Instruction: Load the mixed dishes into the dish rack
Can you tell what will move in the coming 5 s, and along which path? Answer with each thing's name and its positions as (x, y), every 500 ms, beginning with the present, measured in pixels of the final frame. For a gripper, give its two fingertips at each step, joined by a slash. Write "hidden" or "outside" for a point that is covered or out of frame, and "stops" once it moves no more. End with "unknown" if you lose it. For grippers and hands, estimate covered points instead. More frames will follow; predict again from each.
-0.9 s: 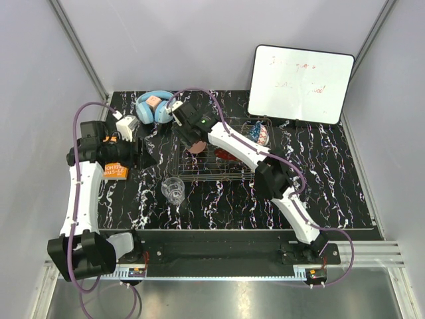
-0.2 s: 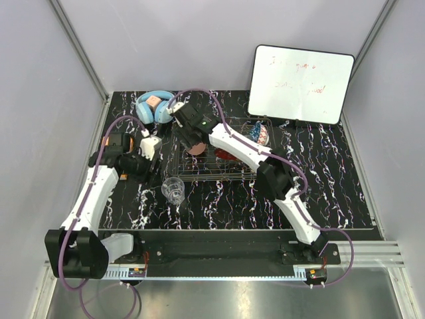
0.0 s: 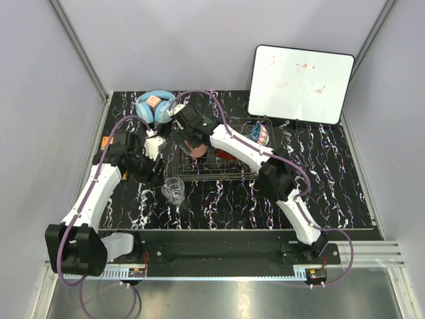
clear glass tumbler: (173, 190) (174, 191) (170, 194) (165, 169) (177, 155) (180, 148) (181, 145) (182, 147) (182, 150) (186, 151) (190, 147)
robot's left gripper: (152, 176)/(164, 183) (158, 180)/(167, 188) (165, 187)/(165, 187) (159, 160)/(159, 160) (169, 147)/(169, 147) (171, 139)/(171, 139) (173, 137)/(173, 137) (174, 140)/(174, 141) (174, 144)/(174, 144) (159, 144)/(170, 150) (128, 135)/(144, 138)
robot's right gripper: (189, 148)/(204, 135) (188, 132)/(206, 118) (203, 129)/(224, 117) (198, 140)/(217, 132) (201, 135)/(201, 144) (202, 132)/(196, 144) (193, 138)/(188, 151) (187, 138)/(181, 150) (184, 142)/(180, 152) (187, 141)/(189, 150) (187, 143)/(199, 144)

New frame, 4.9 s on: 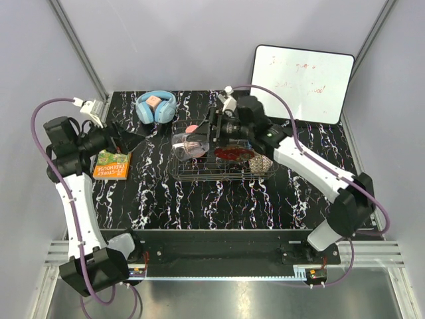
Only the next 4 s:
clear glass tumbler: (190, 146) (188, 156) (192, 161) stops
robot's left gripper: (129, 133)/(144, 136) (125, 146)/(143, 148) (124, 148)/(143, 150) (124, 149)/(143, 152) (124, 149)/(143, 152) (126, 151)/(144, 153) (126, 150)/(144, 153) (126, 151)/(144, 154) (137, 154)/(155, 161)
robot's right gripper: (188, 140)/(198, 142) (183, 154)/(198, 149) (188, 161)/(202, 154) (188, 160)/(201, 152) (187, 159)/(200, 151) (189, 158)/(202, 150) (184, 169)/(200, 157) (186, 157)/(204, 144) (226, 159)/(249, 150)

